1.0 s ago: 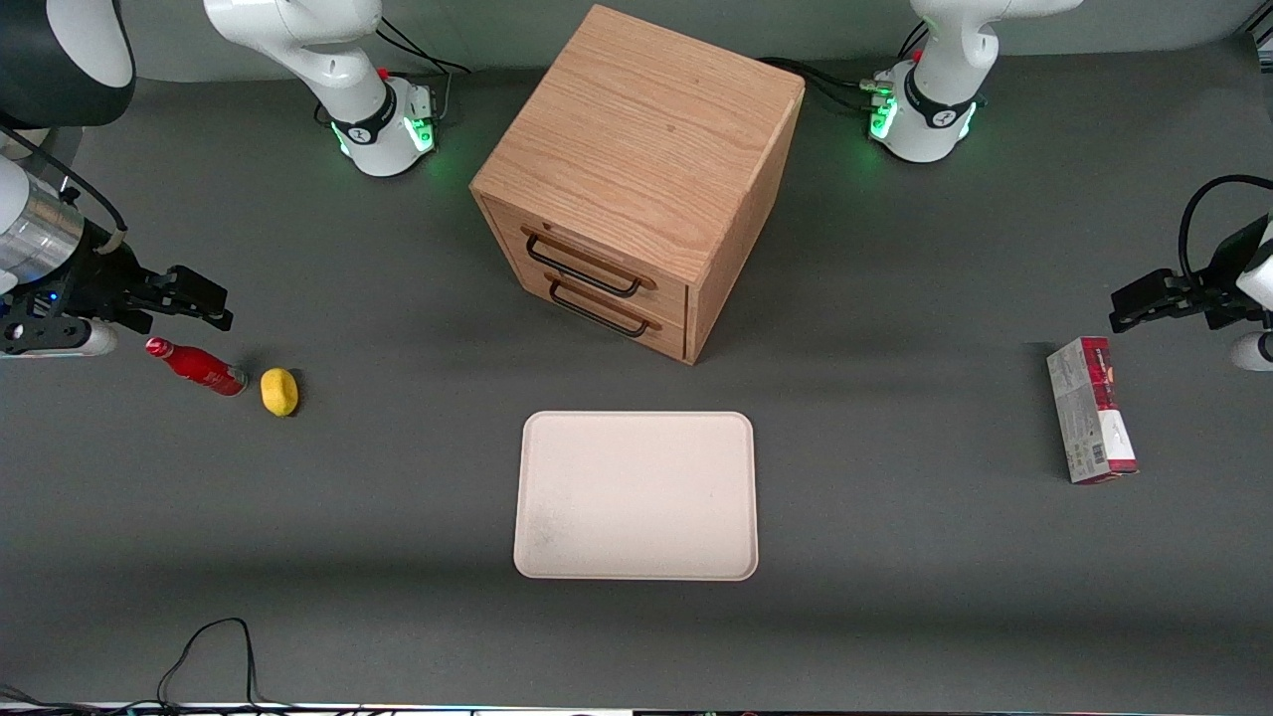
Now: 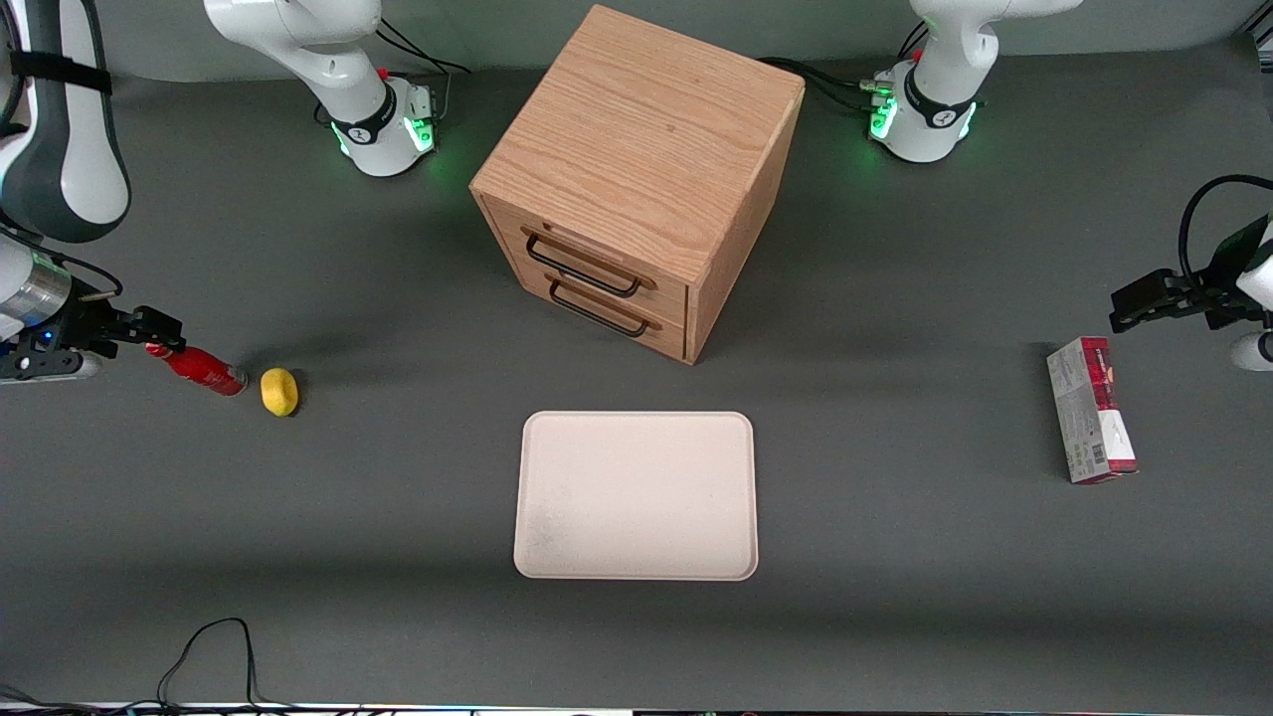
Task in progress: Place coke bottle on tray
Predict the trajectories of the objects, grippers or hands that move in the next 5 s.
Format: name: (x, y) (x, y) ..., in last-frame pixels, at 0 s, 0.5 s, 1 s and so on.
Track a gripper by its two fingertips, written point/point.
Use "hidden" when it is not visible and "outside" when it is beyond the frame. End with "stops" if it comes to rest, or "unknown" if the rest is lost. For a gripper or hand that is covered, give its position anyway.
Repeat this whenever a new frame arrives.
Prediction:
red coke bottle: (197, 366) (197, 366) (197, 366) (192, 370) (179, 379) (232, 372) (285, 364) (366, 374) (477, 450) (532, 523) (538, 529)
gripper: (118, 353)/(181, 348) (128, 348)/(187, 342) (144, 352)/(191, 347) (162, 355)/(181, 354) (119, 368)/(140, 367) (106, 359)/(130, 358) (167, 339)/(194, 340) (325, 344)/(352, 346) (464, 441)/(489, 444) (515, 511)/(537, 514) (518, 517)/(544, 520)

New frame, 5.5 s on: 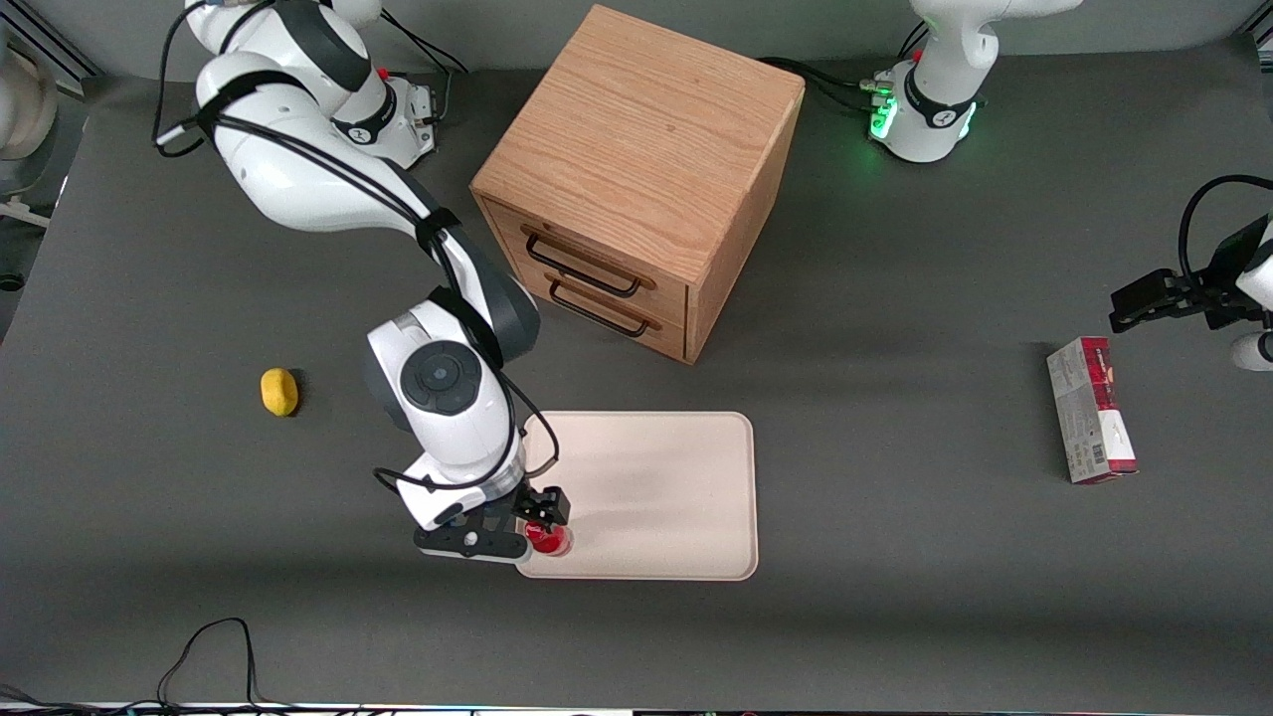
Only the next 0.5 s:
gripper: (485, 521)/(549, 527) (360, 467)/(431, 478)

